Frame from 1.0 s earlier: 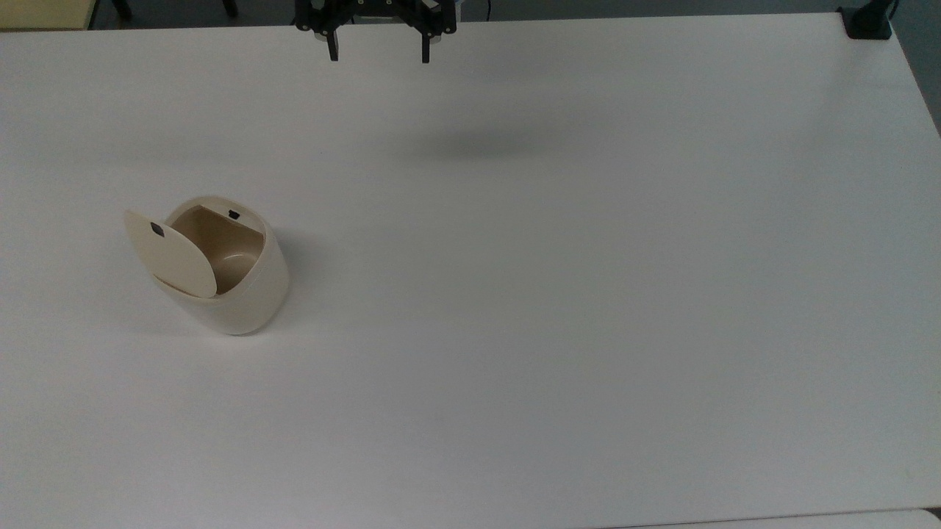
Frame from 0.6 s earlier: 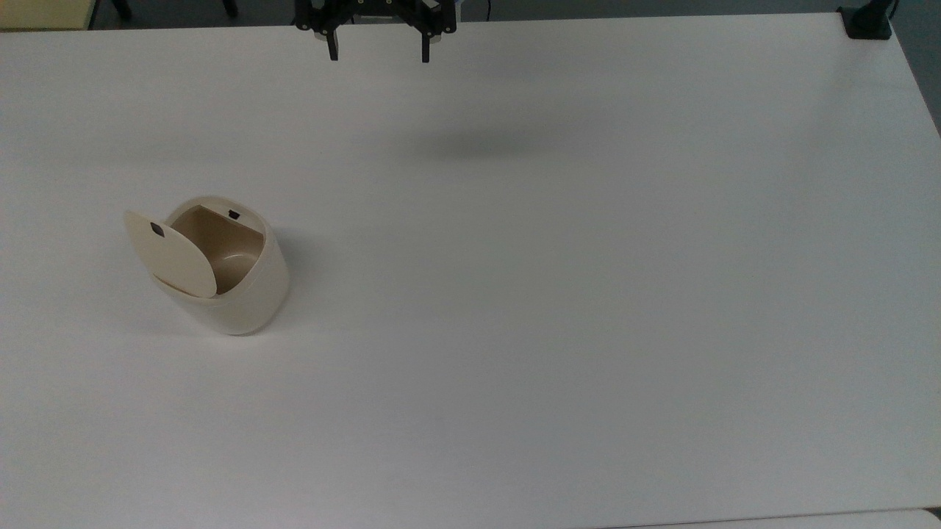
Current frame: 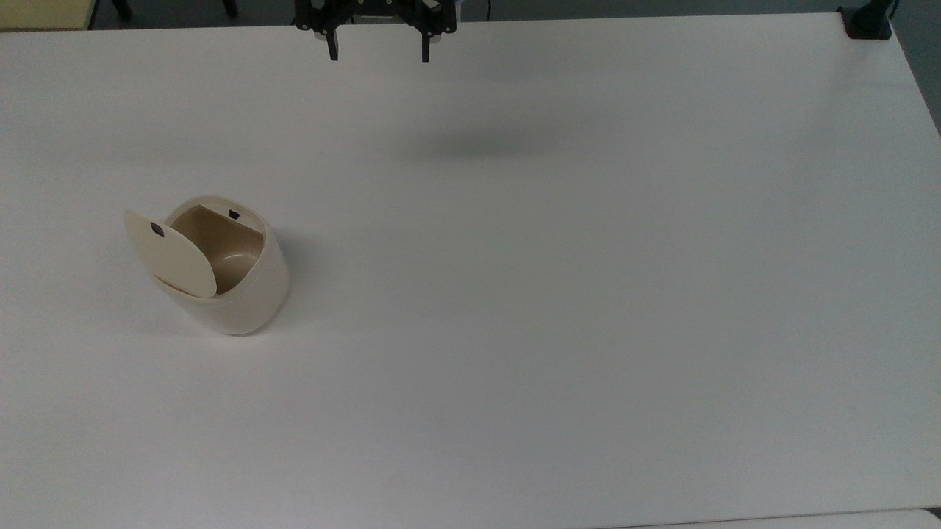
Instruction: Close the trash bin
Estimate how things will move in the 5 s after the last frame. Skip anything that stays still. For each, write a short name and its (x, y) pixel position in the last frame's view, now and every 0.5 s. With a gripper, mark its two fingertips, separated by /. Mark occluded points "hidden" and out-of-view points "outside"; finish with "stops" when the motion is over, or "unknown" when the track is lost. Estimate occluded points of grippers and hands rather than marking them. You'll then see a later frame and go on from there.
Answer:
beige trash bin lid: (171, 254) (171, 254) (171, 254) (171, 254) (171, 254) (171, 254) (172, 254) (185, 247) (207, 248) stops
gripper: (339, 54)/(422, 56) (346, 59)/(415, 58) (377, 64)/(386, 64) (362, 79)/(363, 79) (211, 135)/(212, 135) (109, 214)/(110, 215) (121, 240)/(122, 240) (170, 220)/(171, 221) (211, 234)/(212, 234) (220, 222)/(222, 223) (318, 161)/(323, 161)

